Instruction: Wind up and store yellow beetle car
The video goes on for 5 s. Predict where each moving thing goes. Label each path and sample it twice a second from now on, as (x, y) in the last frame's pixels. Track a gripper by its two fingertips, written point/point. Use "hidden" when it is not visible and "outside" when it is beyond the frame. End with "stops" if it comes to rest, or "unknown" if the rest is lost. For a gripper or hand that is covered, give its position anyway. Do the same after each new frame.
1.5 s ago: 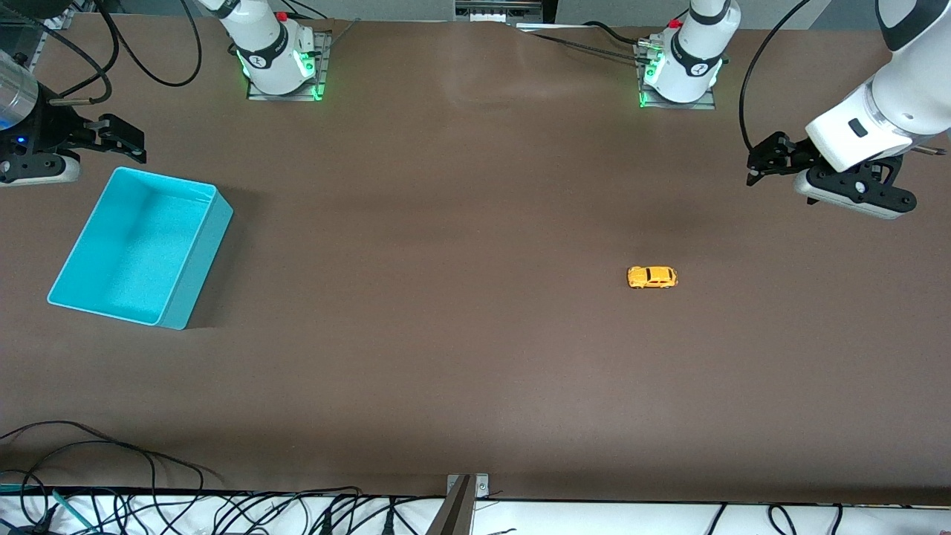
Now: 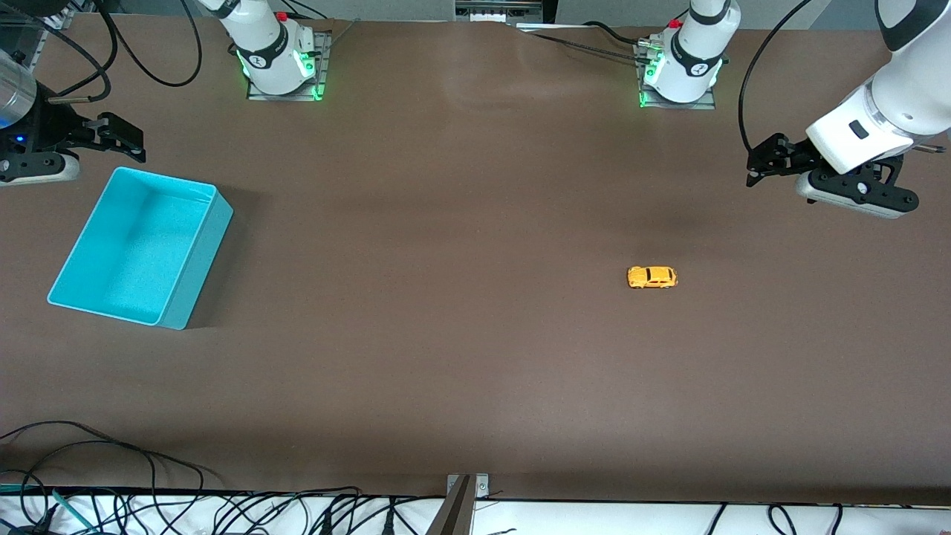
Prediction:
robot's left gripper: (751, 181)/(806, 196) (750, 181)/(805, 197) (750, 181)/(805, 197) (751, 181)/(806, 197) (751, 181)/(806, 197) (751, 181)/(806, 197) (750, 181)/(806, 197) (744, 185)/(800, 201) (731, 202)/(782, 223) (693, 247)/(729, 278) (669, 263)/(686, 301)

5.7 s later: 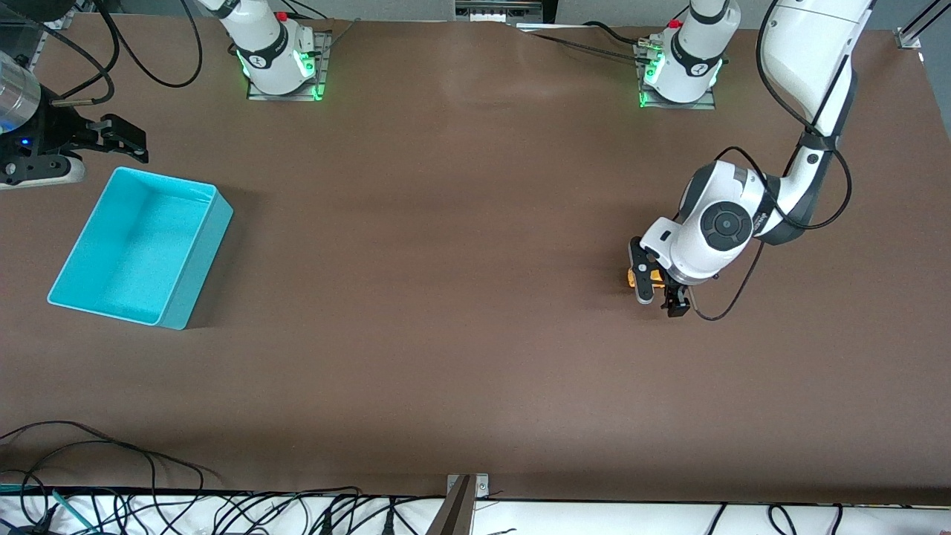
yellow beetle toy car: (652, 276) (652, 276) (652, 276) (654, 276) (654, 276) (673, 277) (704, 278) (734, 279) (650, 277) (561, 275) (453, 273)
robot's left gripper: (658, 267)/(665, 305) (658, 266)/(661, 303) (659, 258)/(661, 294) (655, 265)/(656, 286) (657, 268)/(658, 285) (672, 269)/(672, 287) (716, 272)/(717, 289) (740, 272)/(740, 289) (743, 267)/(744, 297) (768, 262)/(768, 303) (772, 261)/(773, 304)

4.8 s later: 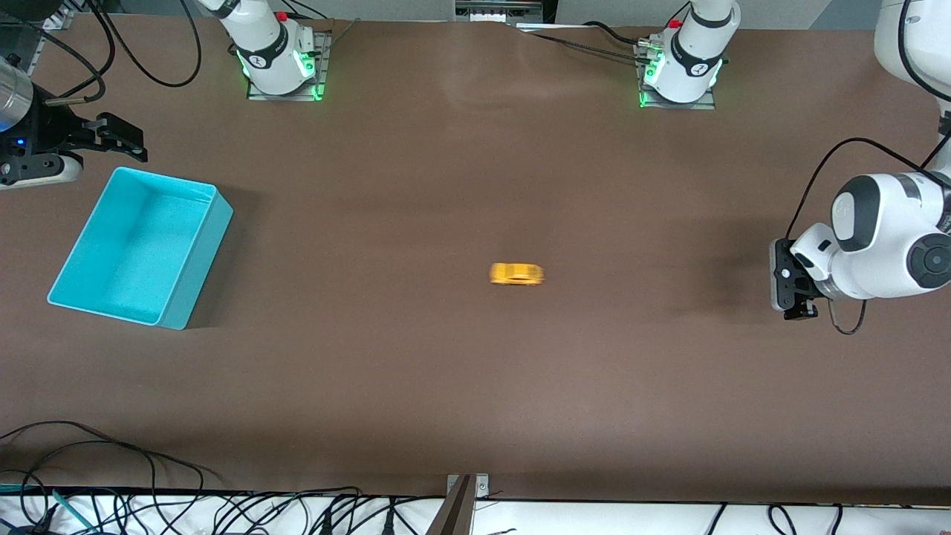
yellow beetle toy car: (516, 273) (388, 272) (261, 271) (250, 270) (250, 270) (250, 270) (250, 270) (250, 270) (250, 270) (250, 269) (242, 262)
robot's left gripper: (775, 262)/(776, 304) (765, 257)/(766, 302) (752, 247)/(756, 293) (751, 237)/(770, 284) (751, 224)/(794, 262) (757, 216)/(811, 237) (753, 202)/(809, 217) stops
robot's right gripper: (82, 162)/(141, 154) (85, 163)/(143, 155) (90, 163)/(148, 155) (100, 163)/(156, 153) (154, 194)/(205, 181) (188, 221)/(232, 201) (209, 264)/(238, 231) (234, 290)/(252, 253) (246, 282)/(260, 247) (244, 279)/(256, 250) (245, 274)/(252, 257)

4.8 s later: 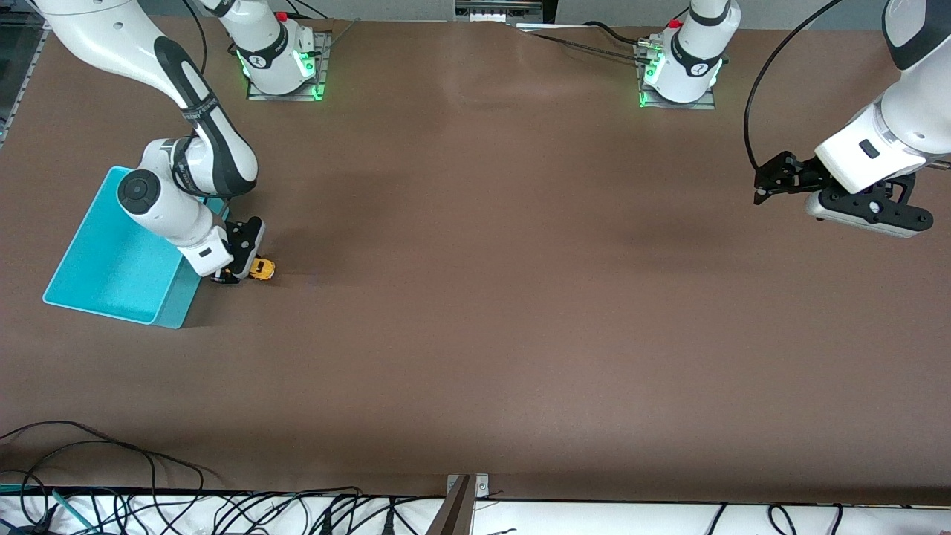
yellow beetle toy car: (251, 267) (222, 251) (193, 234) (163, 217) (145, 207) (140, 210) (143, 213) (147, 213) stops
robot's right gripper: (247, 275)/(254, 258) (235, 259)/(241, 241) (199, 242)/(202, 222) (160, 228)/(160, 209) (137, 214)/(132, 197) (144, 217)/(136, 203) (152, 218)/(144, 205) (156, 221)/(143, 198) (139, 223)/(124, 193) (131, 228)/(127, 190) (132, 228)/(143, 185)

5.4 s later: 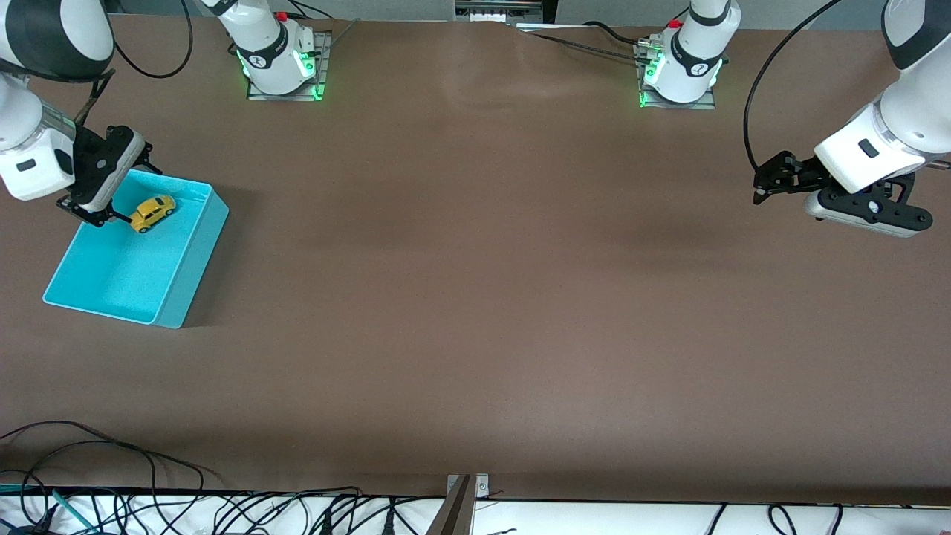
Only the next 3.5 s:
robot's right gripper: (126, 216)/(155, 173) (115, 202)/(166, 170) (119, 186)/(176, 170) (103, 164)/(165, 153) (100, 163)/(162, 154) (96, 172)/(159, 164) (119, 177)/(177, 167) (114, 178)/(171, 168)

